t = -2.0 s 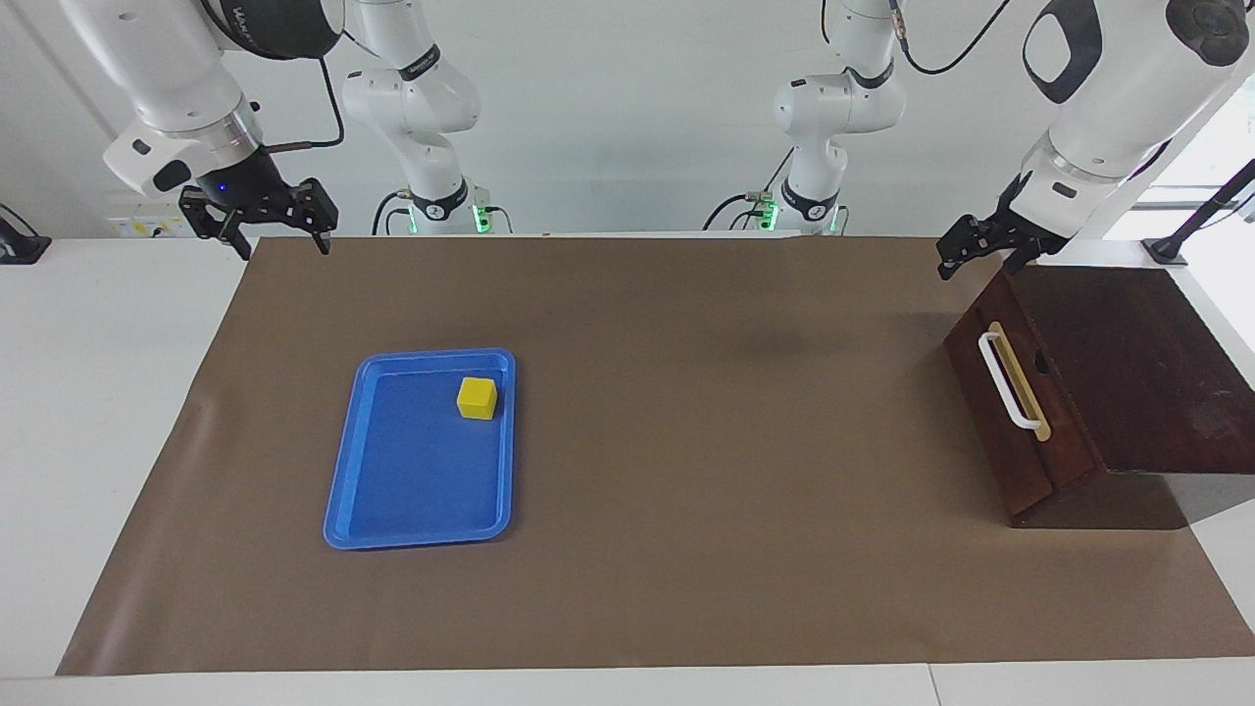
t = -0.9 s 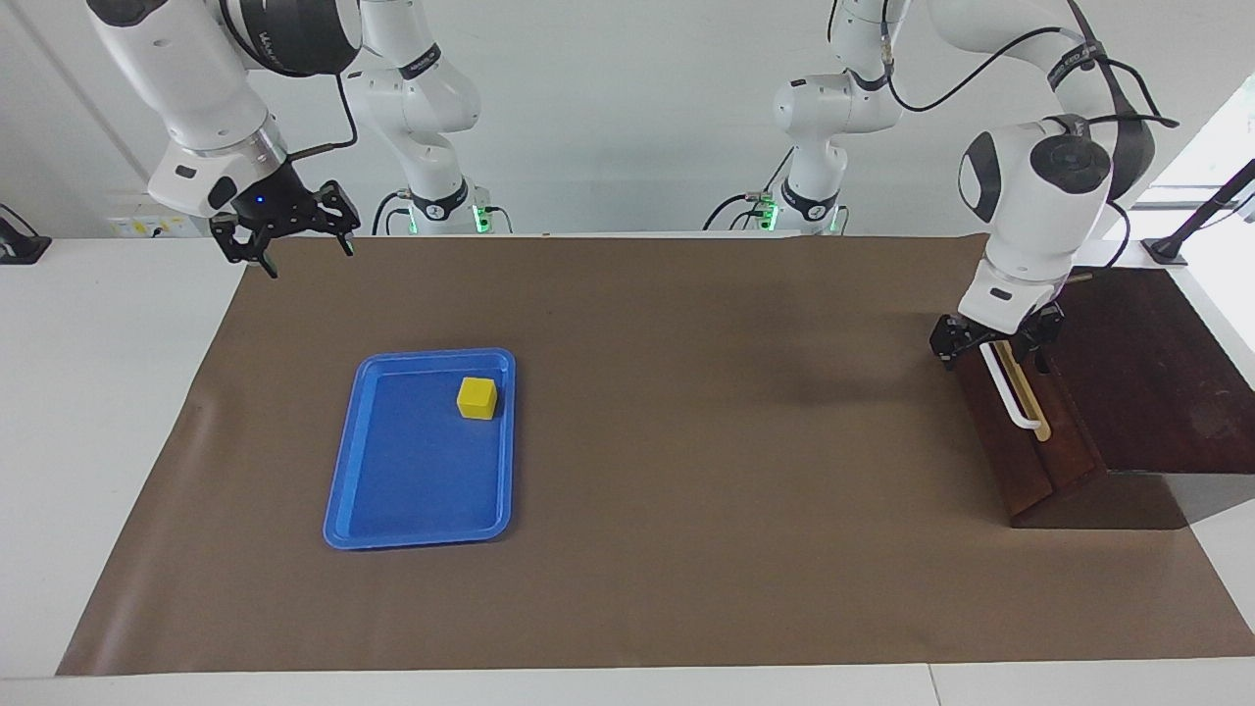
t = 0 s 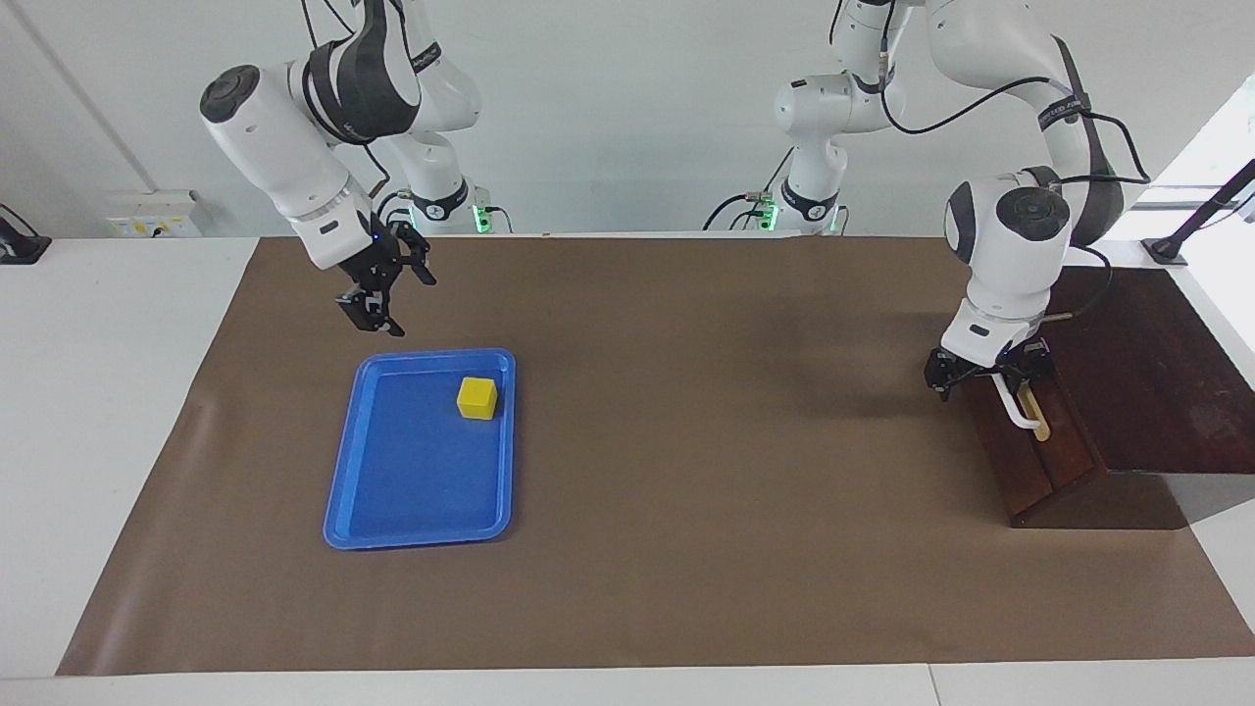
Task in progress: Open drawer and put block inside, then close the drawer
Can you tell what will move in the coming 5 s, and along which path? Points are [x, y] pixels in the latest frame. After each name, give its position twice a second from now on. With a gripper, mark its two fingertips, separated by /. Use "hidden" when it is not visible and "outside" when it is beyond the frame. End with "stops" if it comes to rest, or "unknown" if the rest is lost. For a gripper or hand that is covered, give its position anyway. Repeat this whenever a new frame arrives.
yellow block: [477, 398] [477, 398] [477, 398] [477, 398] [477, 398] [477, 398] [487, 398] [531, 381] [624, 339] [676, 319] [693, 314]
wooden drawer with white handle: [1075, 386] [1007, 388] [1002, 388] [1002, 388] [1002, 388] [996, 389] stops
robot's left gripper: [942, 399]/[1005, 392] [860, 406]/[918, 396] [837, 403]/[894, 391] [885, 390]/[943, 372] [949, 400]/[1008, 386] [906, 407]/[961, 396] [888, 407]/[943, 397] [903, 387]/[958, 374] [849, 385]/[871, 344] [803, 372]/[804, 322] [737, 368]/[737, 319]
robot's right gripper: [412, 339]/[437, 291] [451, 395]/[461, 349] [463, 410]/[471, 365] [462, 421]/[469, 377] [463, 422]/[470, 378] [471, 419]/[477, 382] [482, 417]/[485, 391] [534, 395]/[538, 367] [641, 346]/[643, 315] [687, 333]/[685, 306] [697, 327]/[695, 301]

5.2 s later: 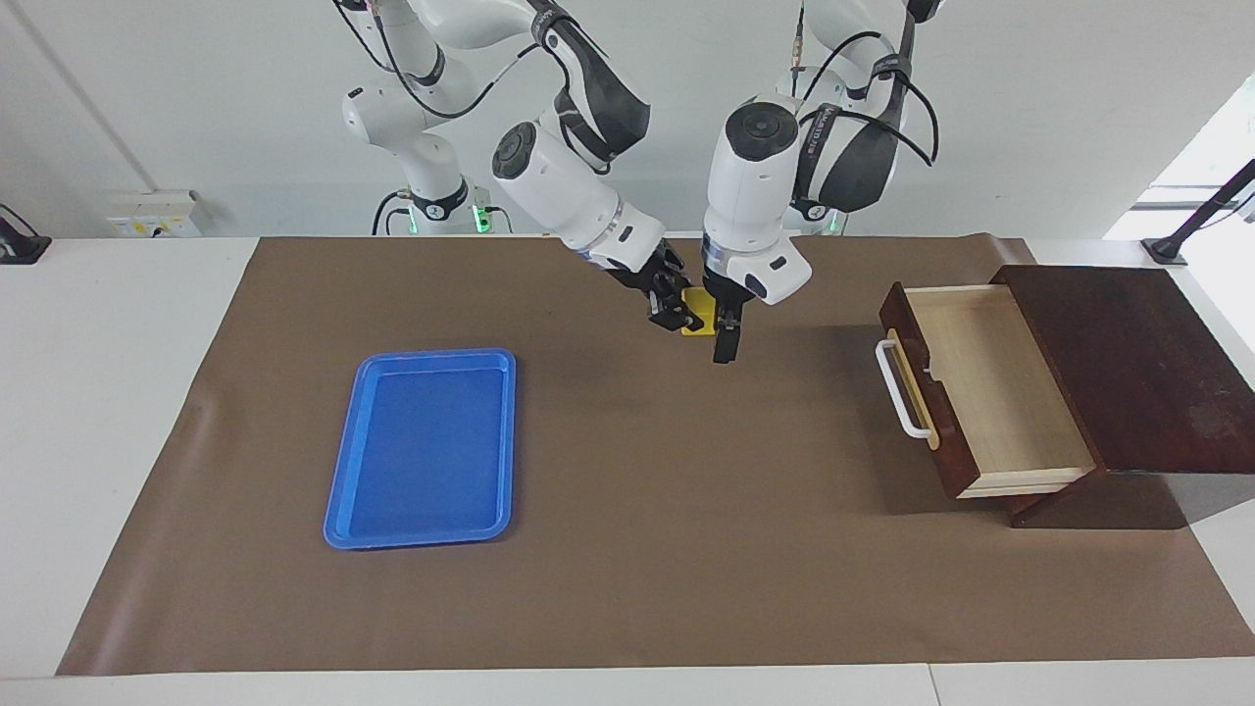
yellow block: [698, 312] [694, 314] [696, 315] [698, 314] [749, 312] [864, 313] [1001, 324] [983, 355] [960, 370] [957, 373] [989, 371]
wooden drawer with white handle: [986, 390] [986, 390] [986, 390] [986, 390] [986, 390] [986, 390] [986, 390] [986, 390] [986, 390] [986, 390] [1017, 385]
robot's left gripper: [722, 361]/[722, 313] [716, 352]/[717, 305] [714, 337]/[715, 293] [715, 335]/[715, 308] [718, 336]/[715, 308] [912, 325]/[901, 297] [1024, 343]/[1008, 315] [992, 385]/[978, 358] [994, 383]/[974, 335] [912, 390]/[897, 341] [960, 392]/[941, 344]
robot's right gripper: [698, 327]/[696, 300] [697, 329]/[695, 303] [697, 332]/[696, 305] [699, 331]/[698, 304] [696, 337]/[697, 293] [694, 338]/[697, 291] [620, 376]/[641, 323] [464, 396]/[504, 345] [313, 342]/[378, 309] [264, 256]/[337, 252] [265, 256]/[336, 256]

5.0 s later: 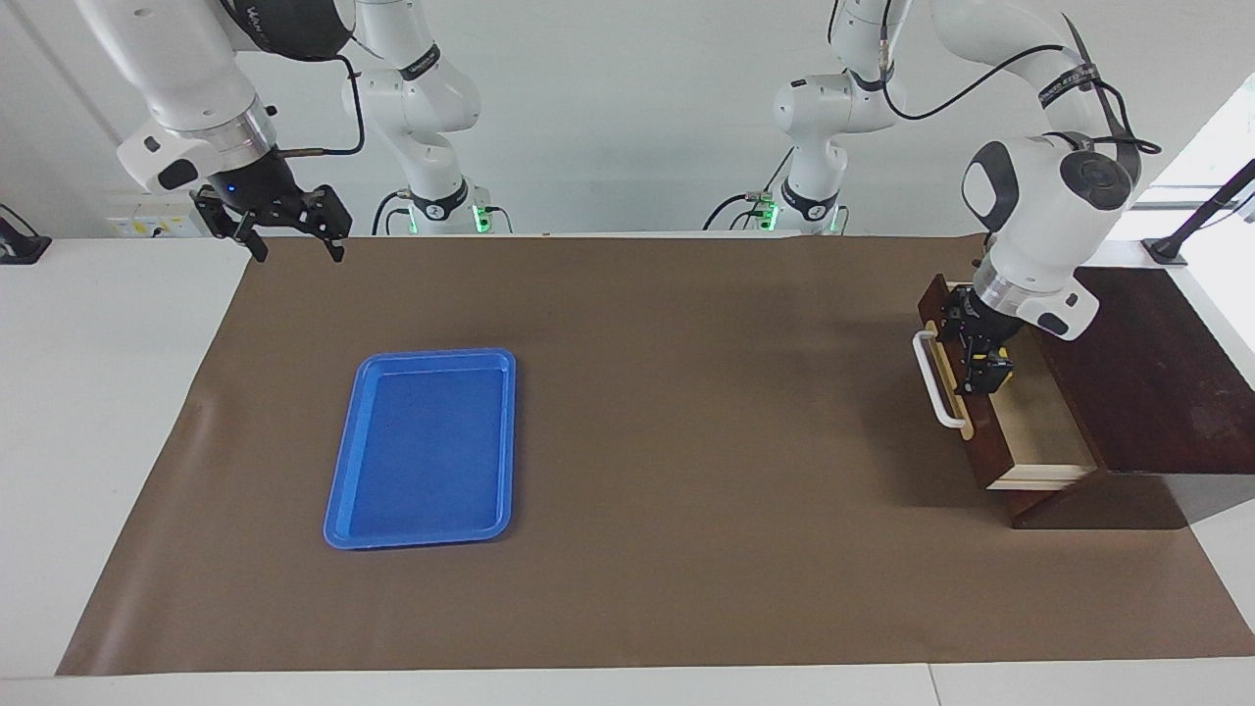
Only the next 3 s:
wooden drawer with white handle: [1020, 384] [1073, 386] stops
robot's left gripper: [968, 392]/[948, 344] [1038, 381]/[1018, 334] [984, 329]/[1011, 291] [948, 292]/[1002, 277] [949, 269]/[1009, 262] stops

